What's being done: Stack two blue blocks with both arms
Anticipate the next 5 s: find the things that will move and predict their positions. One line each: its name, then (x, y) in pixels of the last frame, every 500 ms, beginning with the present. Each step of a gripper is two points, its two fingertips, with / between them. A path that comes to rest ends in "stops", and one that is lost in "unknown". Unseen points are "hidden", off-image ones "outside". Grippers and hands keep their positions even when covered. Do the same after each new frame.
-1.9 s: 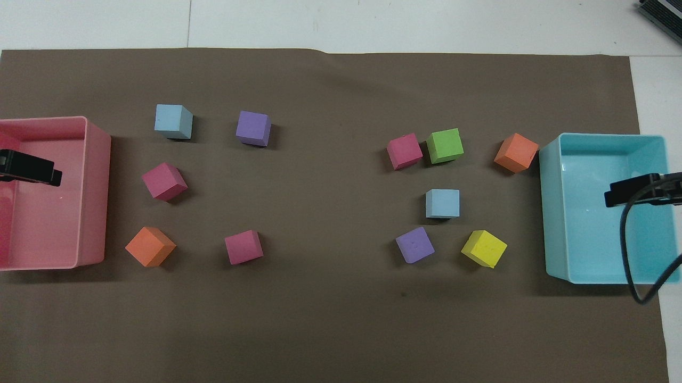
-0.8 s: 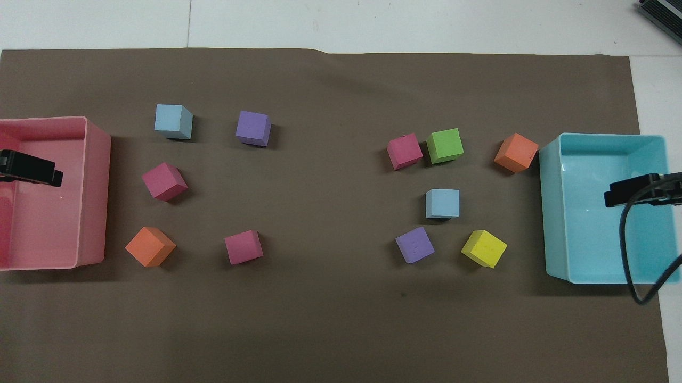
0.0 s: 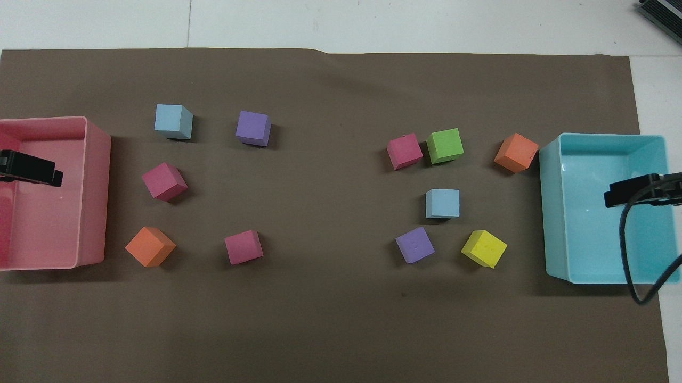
robot's right gripper: (673, 197)/(610, 199) (673, 197)/(610, 199) (673, 200)/(610, 202) (673, 200)/(610, 202) (663, 205)/(602, 207) (579, 204)/(527, 209) (500, 198)/(456, 202) (478, 199)/(439, 202) (461, 205)/(425, 209) (460, 208)/(424, 211) (454, 208)/(431, 211)

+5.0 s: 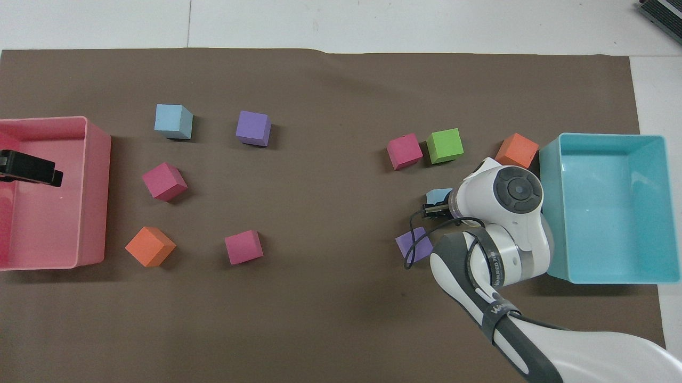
light blue block: (442, 203) (441, 184) (432, 174) hidden hidden hidden hidden hidden hidden (324, 204) (324, 204)
robot's left gripper: (51, 177)/outside (51, 177)/outside (51, 177)/outside (51, 177)/outside (51, 178)/outside (53, 181)/outside (57, 173)/outside (76, 146)/(15, 141) (105, 119)/(50, 114) (150, 103)/(103, 99) (171, 95)/(128, 91)
robot's right gripper: (454, 208)/(431, 211) (454, 190)/(430, 193) (445, 182)/(419, 185) (385, 191)/(359, 191) (345, 199)/(321, 197) (337, 204)/(312, 206) (338, 207)/(314, 209) (337, 210)/(314, 211) (340, 210)/(308, 213) (355, 185)/(313, 185) (392, 174)/(350, 171)

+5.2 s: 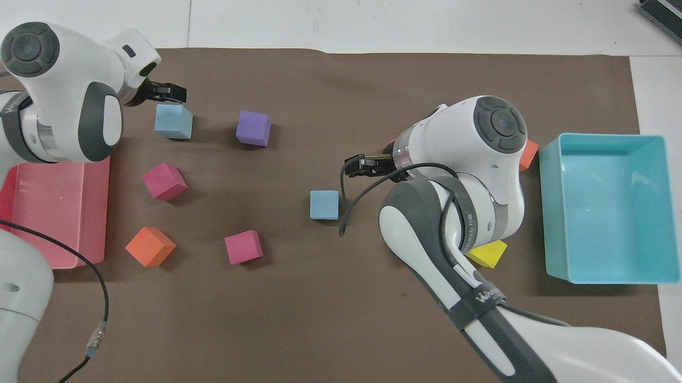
light blue block: (174, 121) (174, 121) (174, 121) (173, 119) (184, 116) (227, 126) (280, 154) (303, 178) hidden hidden hidden
robot's left gripper: (174, 95)/(132, 91) (186, 111)/(148, 109) (187, 117)/(150, 116) (183, 117)/(160, 116) (183, 110)/(157, 108) (245, 122)/(219, 122) (295, 150)/(270, 150) (320, 181)/(295, 182) (328, 192)/(304, 193) stops
robot's right gripper: (393, 173)/(353, 172) (385, 181)/(359, 183) (364, 191)/(361, 192) (357, 200)/(357, 200) (349, 206)/(349, 206) stops

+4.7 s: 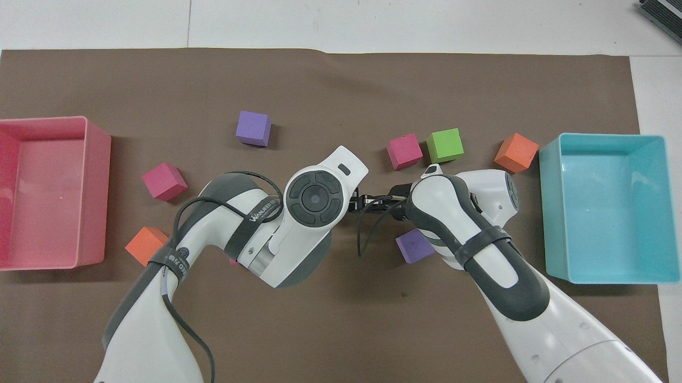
robot's left gripper: (332, 192)/(307, 193) (331, 193)/(307, 194) (331, 193)/(307, 194) (333, 193)/(305, 194) (337, 193)/(301, 195) (340, 188)/(299, 190) (298, 170)/(252, 172) (189, 160)/(137, 157) (89, 155)/(29, 148) (40, 163)/outside (35, 170)/outside
robot's right gripper: (351, 207)/(351, 207) (351, 207)/(351, 207) (351, 207)/(351, 207) (351, 207)/(351, 207) (351, 207)/(351, 207) (351, 207)/(351, 207) (351, 207)/(351, 207) (354, 198)/(352, 198) (391, 184)/(369, 185) (433, 166)/(399, 170) (487, 160)/(445, 166)

